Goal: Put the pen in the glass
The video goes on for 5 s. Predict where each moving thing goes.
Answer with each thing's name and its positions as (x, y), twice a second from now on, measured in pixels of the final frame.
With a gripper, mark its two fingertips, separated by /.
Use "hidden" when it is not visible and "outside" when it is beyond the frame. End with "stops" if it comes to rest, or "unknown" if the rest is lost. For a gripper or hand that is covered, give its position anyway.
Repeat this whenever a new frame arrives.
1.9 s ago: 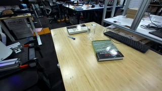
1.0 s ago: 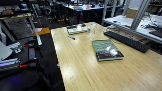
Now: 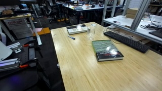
gripper: (48, 9)/(54, 4) (49, 16)/(57, 12) (49, 18)/(58, 16) (50, 21)/(58, 18) (57, 22)/(63, 20) (60, 25)/(65, 22) (60, 25)/(65, 23) (58, 30)/(64, 27) (63, 29)/(69, 26) (66, 32)/(71, 30) (67, 33)/(73, 31)

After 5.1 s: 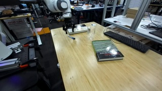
blue-capped pen: (71, 37) (71, 37) (71, 37) (72, 37) (72, 34) (73, 29) (74, 23) (74, 19) (74, 18) (74, 18) (76, 18)
gripper: (67, 34)/(73, 32) (67, 37)/(73, 34) (67, 38)/(72, 35) (68, 37)/(70, 36) (69, 36)/(69, 36) (72, 31)/(72, 31) (71, 23)/(71, 22) (70, 18)/(70, 17) (70, 17)/(70, 16) (70, 17)/(70, 17) (72, 15)/(72, 15)

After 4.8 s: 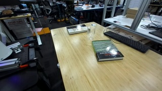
blue-capped pen: (75, 18) (79, 17) (82, 18) (85, 20) (87, 22) (88, 22) (88, 21) (88, 19) (88, 23) (89, 26) (92, 30)
gripper: (70, 16)/(71, 16) (75, 14)/(75, 13) (79, 14)/(80, 14) (82, 17)/(83, 16) (84, 19)/(85, 19) (85, 19)/(86, 18) (85, 18)/(86, 18) (85, 15)/(86, 14) (85, 19)/(86, 18) (84, 21)/(86, 20) (82, 20)/(88, 17)

